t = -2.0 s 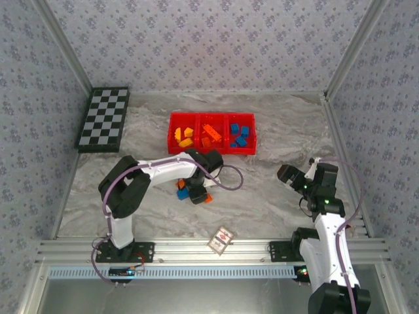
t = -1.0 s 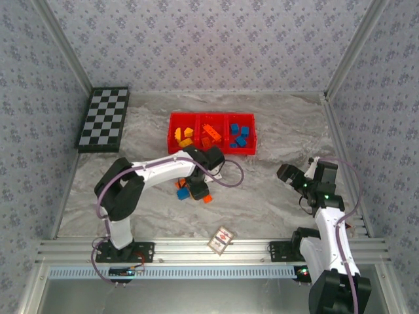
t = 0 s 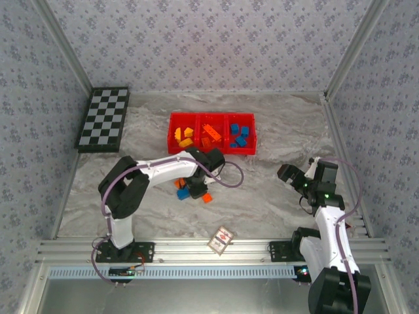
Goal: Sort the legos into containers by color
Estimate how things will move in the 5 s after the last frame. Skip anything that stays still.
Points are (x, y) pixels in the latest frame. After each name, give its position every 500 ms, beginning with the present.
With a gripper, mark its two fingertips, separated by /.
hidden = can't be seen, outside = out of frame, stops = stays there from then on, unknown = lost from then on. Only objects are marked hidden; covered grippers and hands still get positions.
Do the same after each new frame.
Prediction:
robot's left gripper: (191, 186)/(195, 194) (186, 162)/(191, 169) (179, 121)/(185, 124) (179, 118)/(185, 121) (174, 122)/(186, 128) (155, 130)/(178, 138) (153, 154)/(176, 158) (164, 190)/(189, 191) (168, 194)/(189, 189) (171, 199)/(187, 193) (174, 198)/(185, 193)

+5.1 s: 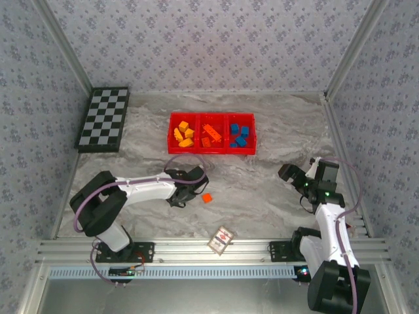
robot's left gripper: (174, 198)/(184, 194) (178, 192)/(188, 189) (208, 154)/(219, 153) (233, 133)/(243, 134) (233, 128)/(242, 128) (231, 125)/(246, 126) (222, 124)/(244, 130) (193, 162)/(215, 169) (194, 182)/(212, 196) (200, 189)/(211, 202) (205, 195)/(210, 201)

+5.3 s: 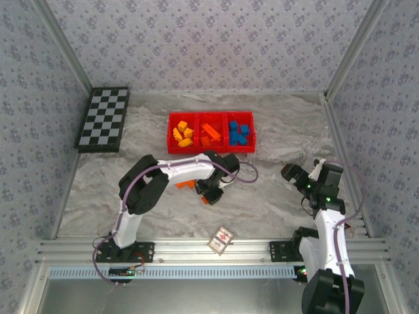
small orange square lego brick: (206, 199) (200, 184) hidden hidden hidden (215, 127) stops
robot's left gripper: (205, 196)/(209, 201) (198, 173)/(203, 177) (201, 120)/(207, 122) (205, 117)/(215, 119) (195, 119)/(216, 122) (186, 149)/(206, 160) (178, 171)/(191, 189) (172, 173)/(183, 188) (173, 176)/(182, 188) (176, 180)/(182, 188) (179, 183)/(183, 188)

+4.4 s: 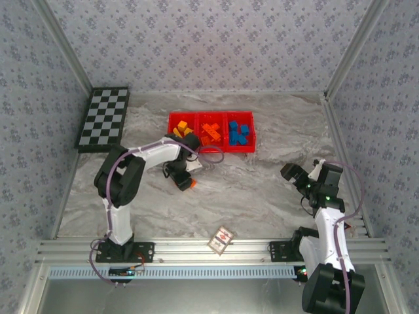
orange curved lego piece: (185, 183) (188, 182) (199, 154) (209, 127) (213, 125) stops
robot's left gripper: (175, 178)/(182, 188) (178, 183)/(182, 188) (188, 160)/(193, 164) (202, 127)/(208, 130) (202, 124)/(212, 128) (186, 125)/(207, 133) (134, 141)/(158, 143) (113, 157)/(137, 152) (107, 165)/(131, 159) (118, 149)/(140, 147) (120, 151)/(142, 150)
robot's right gripper: (285, 169)/(300, 182) (285, 169)/(300, 182) (284, 169)/(299, 182) (285, 169)/(299, 182) (285, 169)/(299, 182) (285, 169)/(299, 183) (286, 166)/(301, 179) (293, 161)/(315, 169) (271, 158)/(294, 156) (281, 148)/(304, 149) (283, 149)/(306, 151)

